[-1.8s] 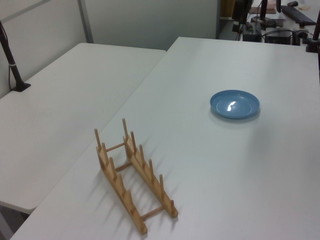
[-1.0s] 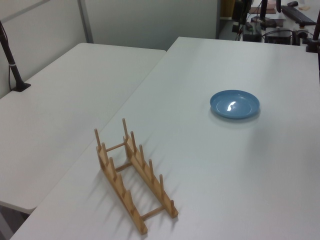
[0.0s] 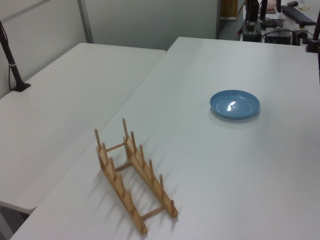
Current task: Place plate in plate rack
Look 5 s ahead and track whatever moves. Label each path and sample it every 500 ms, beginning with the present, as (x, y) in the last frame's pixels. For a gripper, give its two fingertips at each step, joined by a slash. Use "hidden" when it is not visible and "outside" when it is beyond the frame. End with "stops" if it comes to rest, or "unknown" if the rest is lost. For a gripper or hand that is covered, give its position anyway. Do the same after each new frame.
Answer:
blue plate: (235, 104) (235, 104) (235, 104) (235, 104) (235, 105) (227, 101) (209, 73) (182, 50) (162, 47) (143, 66) (127, 85)
gripper: (249, 22)/(250, 32) (246, 50)/(246, 60) (243, 78)/(240, 89) (240, 87)/(237, 96) (238, 92)/(236, 96) (234, 90)/(234, 91) (219, 58)/(219, 58) (198, 37)/(197, 37) (183, 29)/(183, 30) (168, 41)/(167, 42) (153, 65)/(152, 66)

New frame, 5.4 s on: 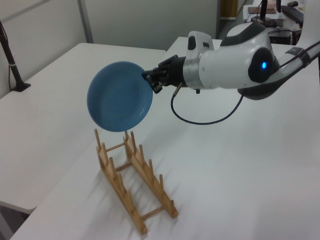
blue plate: (120, 97) (119, 111) (120, 119) (119, 119) (126, 127) (124, 140) (121, 142) stops
gripper: (145, 75)/(144, 76) (143, 89)/(142, 90) (143, 96)/(142, 97) (142, 96)/(141, 97) (144, 98)/(142, 101) (150, 91)/(139, 106) (155, 76)/(137, 93) (182, 49)/(160, 57) (231, 31)/(210, 38) (255, 21)/(239, 28) (245, 17)/(235, 23)

